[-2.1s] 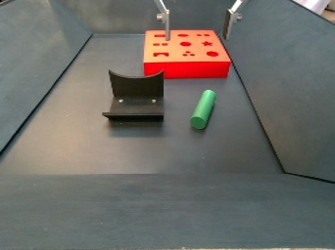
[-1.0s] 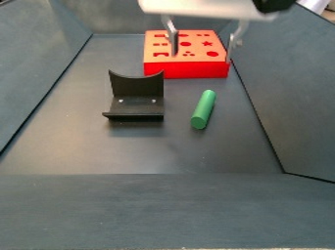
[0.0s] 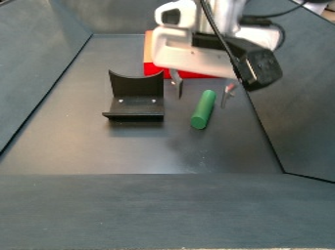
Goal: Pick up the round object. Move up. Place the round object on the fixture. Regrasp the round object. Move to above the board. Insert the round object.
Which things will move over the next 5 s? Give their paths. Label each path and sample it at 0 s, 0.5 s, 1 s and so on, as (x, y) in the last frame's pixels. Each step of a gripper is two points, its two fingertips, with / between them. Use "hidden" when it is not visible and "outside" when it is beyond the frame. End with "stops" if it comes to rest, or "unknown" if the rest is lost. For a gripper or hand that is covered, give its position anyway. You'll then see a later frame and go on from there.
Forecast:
green cylinder: (204, 109) (204, 109) (206, 109) (210, 111) (213, 111) (216, 105) (218, 90) (222, 71) (226, 48) (226, 24) (206, 15)
gripper: (181, 97)/(219, 104) (188, 105)/(225, 113) (189, 110)/(225, 118) (199, 112)/(215, 116) (202, 113)/(218, 117) (204, 109)/(221, 113) (207, 94)/(225, 98) (209, 77)/(228, 81) (214, 52)/(235, 56) (211, 31)/(233, 34) (191, 23)/(213, 25)

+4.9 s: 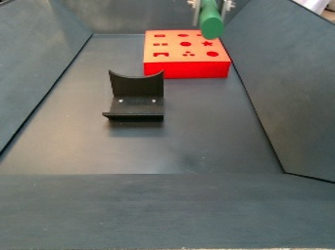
green cylinder: (210, 16) (191, 11) (174, 13) (162, 24) (150, 26) (139, 32) (136, 52) (138, 82) hidden (137, 89) (137, 89)
gripper: (195, 24)/(217, 26) (176, 19)/(198, 21) (161, 22)/(183, 24) (150, 32)/(172, 33) (139, 32)/(160, 31) (126, 32)/(148, 31) (127, 57)/(147, 57) (128, 84)/(146, 83) (126, 91)/(143, 91) (113, 80)/(152, 80) (106, 50)/(151, 50)

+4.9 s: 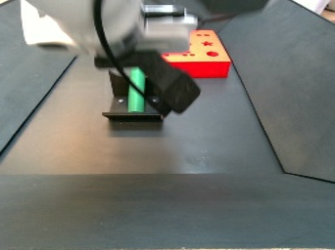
green cylinder: (137, 89) (137, 89) (137, 89) (137, 89) (137, 89) (137, 89) (137, 89) (137, 89) (137, 89) (137, 89) (134, 81)
gripper: (107, 56)/(151, 55) (105, 28)/(150, 26) (110, 8)/(153, 4) (110, 10)/(153, 5) (109, 12)/(153, 6) (109, 10)/(155, 6) (109, 6)/(156, 4) (112, 21)/(158, 17) (118, 55)/(159, 51) (120, 79)/(158, 75) (128, 81)/(145, 79)

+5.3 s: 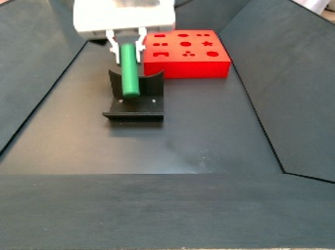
green cylinder: (129, 70) hidden hidden hidden hidden hidden hidden hidden (191, 1) (197, 13) (193, 18)
gripper: (122, 65)/(139, 64) (112, 31)/(132, 30) outside outside outside outside outside outside outside (191, 7)/(205, 8) (185, 11)/(198, 12)

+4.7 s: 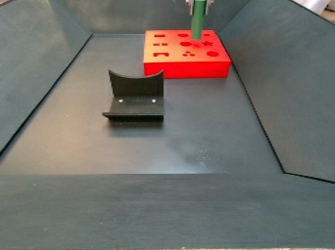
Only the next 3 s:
green cylinder: (198, 19) (189, 18) (185, 22) (183, 24) (185, 25) (187, 29) (189, 35)
gripper: (190, 12)/(203, 13) (182, 13)/(195, 13) (178, 15)/(191, 16) (177, 19)/(190, 19) (178, 19)/(191, 19) (180, 21)/(193, 21) (181, 38)/(193, 38)

